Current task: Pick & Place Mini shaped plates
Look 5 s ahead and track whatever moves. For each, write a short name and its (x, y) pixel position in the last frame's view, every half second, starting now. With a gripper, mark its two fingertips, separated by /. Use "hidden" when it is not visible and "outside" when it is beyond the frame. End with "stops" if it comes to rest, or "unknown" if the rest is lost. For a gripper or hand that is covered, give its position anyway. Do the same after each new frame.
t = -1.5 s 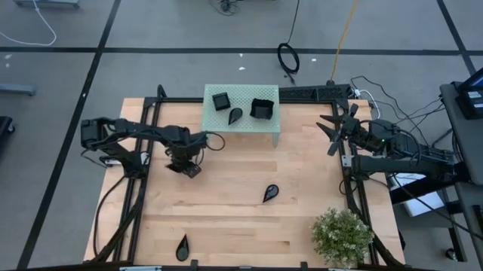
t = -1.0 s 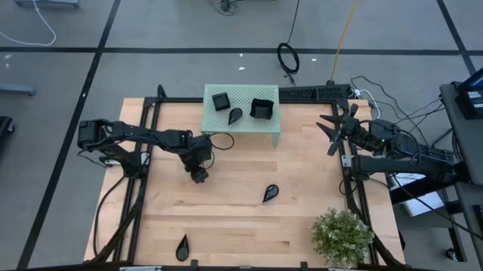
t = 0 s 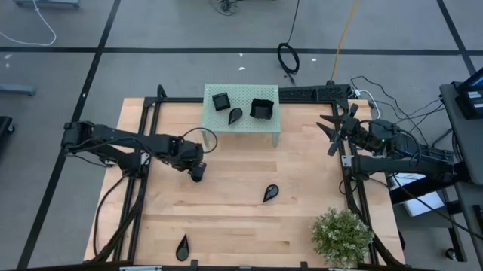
black teardrop mini plate: (195, 173) (195, 173) (194, 173) (195, 171) (198, 168) (198, 168) (199, 168) (206, 168) (216, 150) (228, 119) (235, 103)
robot's left gripper: (189, 169)/(196, 171) (189, 178)/(195, 182) (189, 180)/(196, 184) (204, 176)/(210, 179) (206, 163)/(210, 170) (201, 160)/(203, 167) (200, 163)/(202, 169) (202, 170)/(202, 170) (221, 145)/(221, 145) (225, 110)/(225, 110) (232, 99)/(232, 99)

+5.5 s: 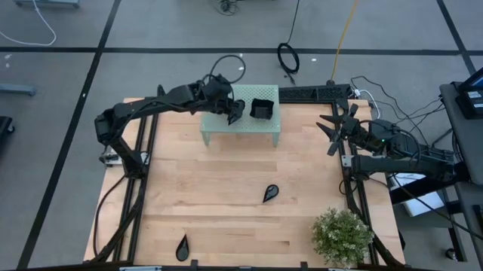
black teardrop mini plate: (271, 193) (271, 193) (271, 193) (271, 193) (271, 193) (271, 193) (271, 193) (271, 193) (271, 193) (274, 195) (271, 166)
robot's left gripper: (234, 106)/(234, 106) (233, 111)/(234, 111) (233, 112)/(234, 112) (230, 106)/(235, 107) (240, 115)/(245, 120) (259, 154)/(264, 159) (265, 191)/(269, 196) (263, 189)/(268, 194) (263, 191)/(268, 196) (268, 194)/(268, 194) (276, 180)/(276, 180)

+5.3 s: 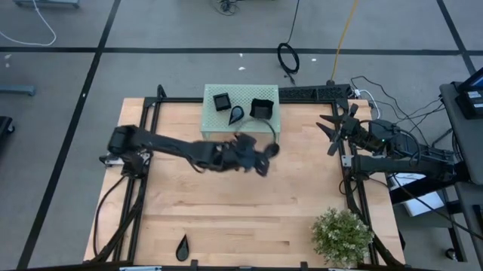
black teardrop mini plate: (269, 151) (254, 132) (238, 112) (236, 110) (238, 110) (237, 109) (238, 110) (238, 111) stops
robot's left gripper: (266, 155)/(266, 155) (232, 118)/(232, 118) (230, 115)/(230, 115) (231, 114)/(232, 114) (233, 114)/(234, 114) (231, 111)/(232, 111) (232, 113)/(232, 113) (234, 114)/(234, 114) (234, 115)/(235, 115) (233, 115)/(235, 115) (227, 119)/(235, 122)

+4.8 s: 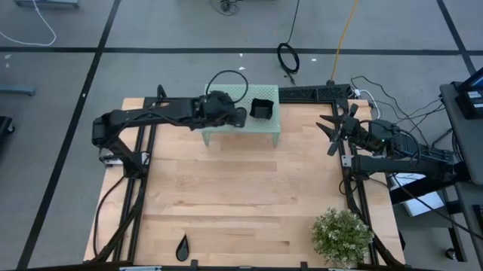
robot's left gripper: (230, 113)/(237, 113) (208, 159)/(215, 164) (188, 215)/(197, 218) (168, 253)/(177, 255) (175, 255)/(184, 256) (188, 240)/(191, 243) (215, 207)/(215, 210) (236, 186)/(235, 190) (230, 180)/(232, 189) (222, 189)/(231, 189) (223, 194)/(232, 193)

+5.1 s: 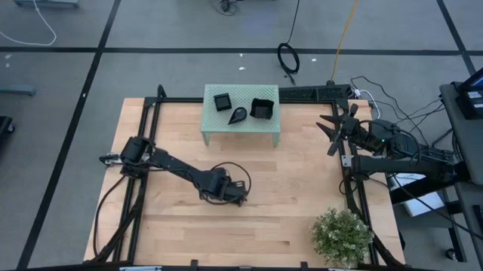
black teardrop mini plate: hidden (237, 182) (237, 182) (237, 182) (237, 182) (237, 180) (238, 167) (246, 139) (242, 113) stops
robot's left gripper: (222, 191)/(231, 190) (230, 169)/(237, 174) (235, 169)/(242, 174) (224, 177)/(233, 178) (223, 182)/(230, 183) (230, 181)/(230, 181) (234, 170)/(234, 170) (242, 142)/(242, 142) (238, 111)/(238, 111) stops

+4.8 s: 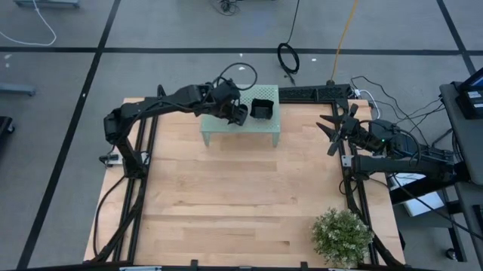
robot's left gripper: (234, 111)/(234, 111) (234, 109)/(235, 109) (232, 107)/(236, 108) (225, 97)/(230, 100) (187, 80)/(193, 84) (159, 84)/(166, 87) (164, 103)/(170, 105) (168, 108)/(172, 110) (174, 114)/(175, 117) (185, 129)/(185, 131) (186, 131)/(186, 134)

